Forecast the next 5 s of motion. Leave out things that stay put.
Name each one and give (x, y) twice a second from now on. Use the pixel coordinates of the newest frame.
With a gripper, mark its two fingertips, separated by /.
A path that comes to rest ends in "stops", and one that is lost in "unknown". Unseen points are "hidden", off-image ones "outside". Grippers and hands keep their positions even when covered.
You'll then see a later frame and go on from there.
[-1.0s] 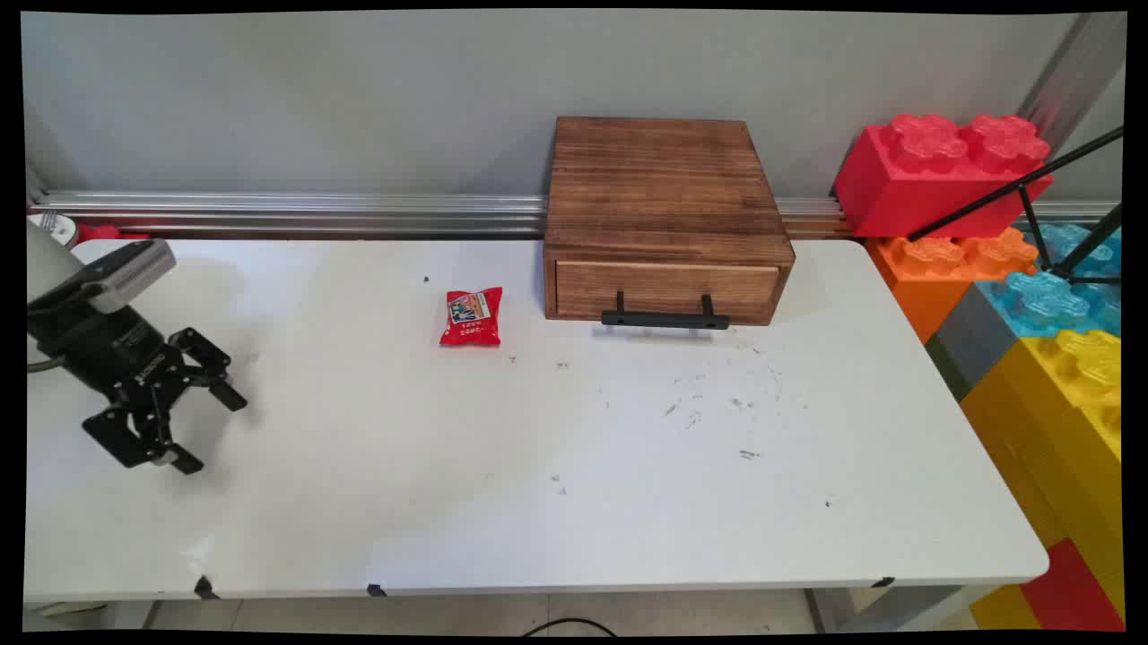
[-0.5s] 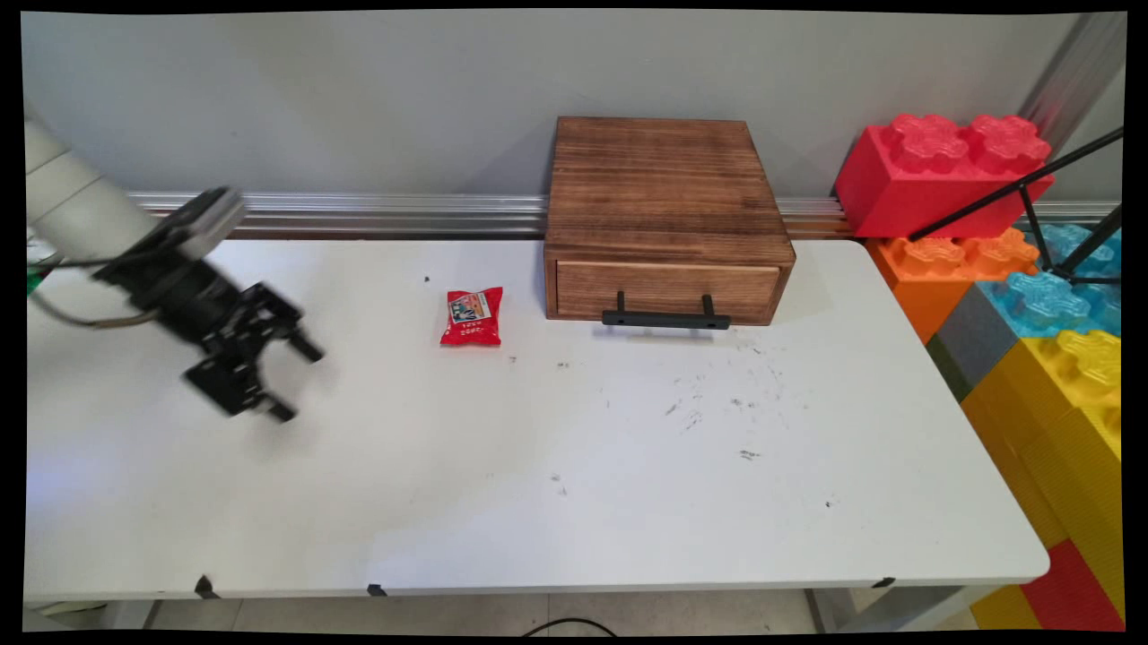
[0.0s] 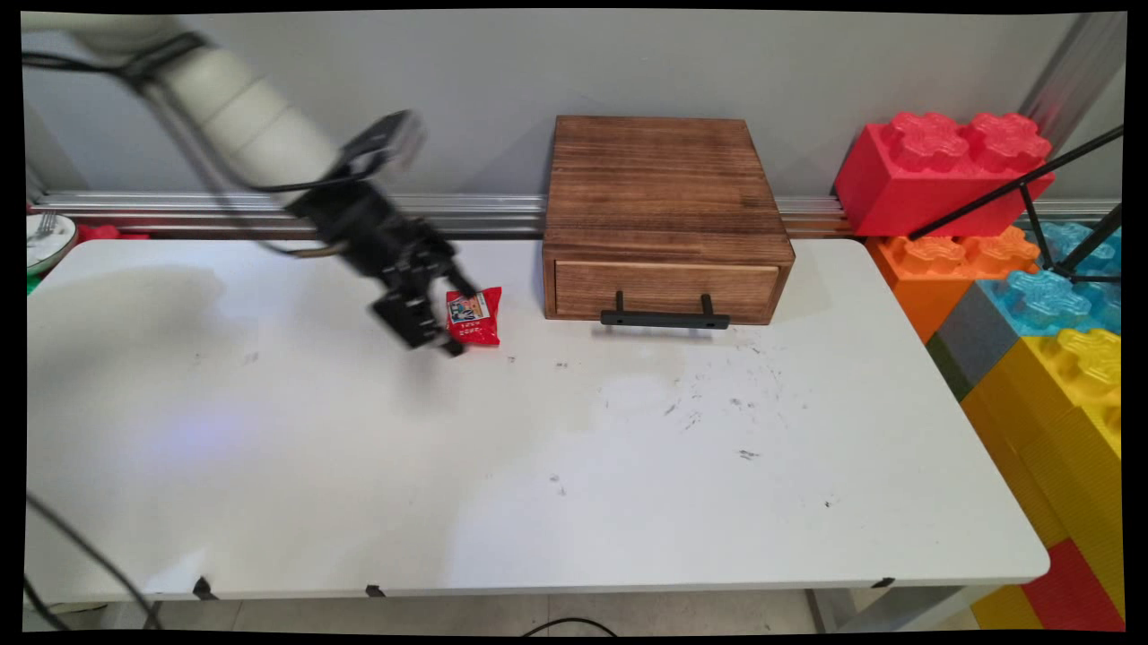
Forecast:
wooden drawer with black handle: (660, 247) (660, 247) (660, 247) (660, 247) (660, 247) (660, 247) (660, 247) (660, 248) (661, 251) (663, 262) (665, 279)
black robot gripper: (472, 292)/(456, 349) (585, 254)/(587, 311) (632, 253)/(640, 311) (638, 278)/(645, 337) (645, 291)/(653, 348) (650, 300)/(660, 357) (655, 306)/(665, 364) (659, 313)/(670, 370) (661, 321)/(674, 379) (664, 337)/(677, 399) (667, 364)/(678, 430)

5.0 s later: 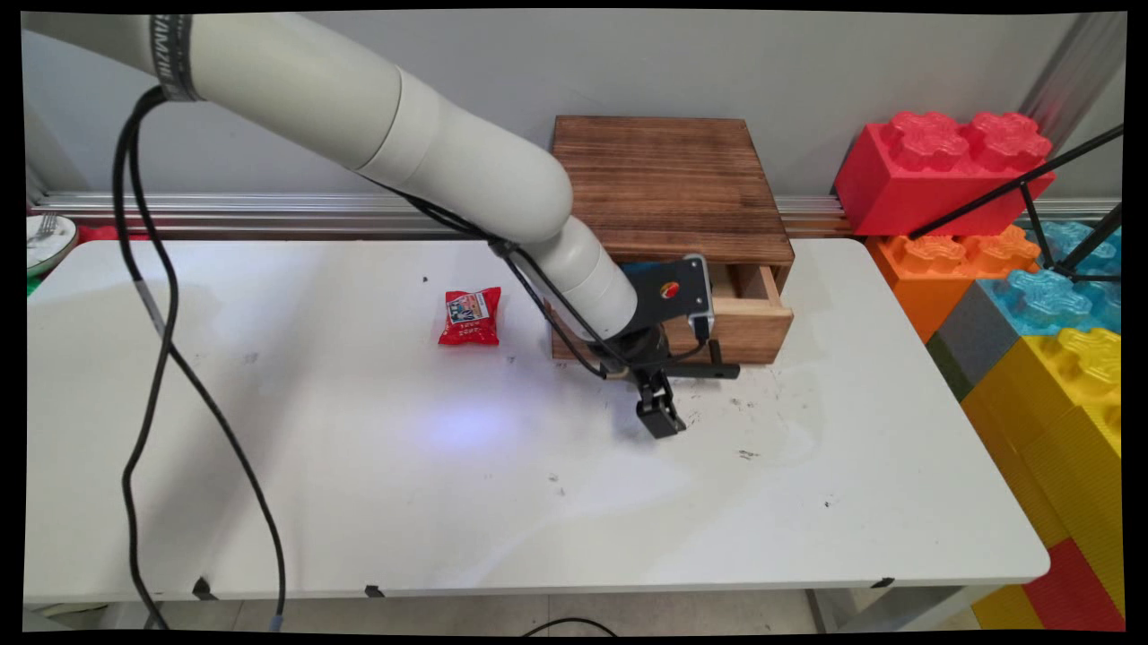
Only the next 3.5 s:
wooden drawer with black handle: (665, 279) (668, 297) (671, 312) (673, 325) (674, 337) (678, 349) (680, 356) (681, 364)
small blue box: (660, 258) (663, 276) (665, 290) (666, 304) (667, 317) (669, 329) (671, 337) (672, 344)
orange snack packet: (680, 292) (683, 311) (686, 326) (689, 340) (691, 353) (692, 366) (694, 375) (696, 384)
black robot gripper: (667, 364)/(678, 430) (672, 391)/(683, 458) (673, 412)/(684, 482) (674, 433)/(685, 505) (674, 451)/(685, 527) (678, 472)/(689, 549) (683, 485)/(694, 563) (688, 497)/(700, 578)

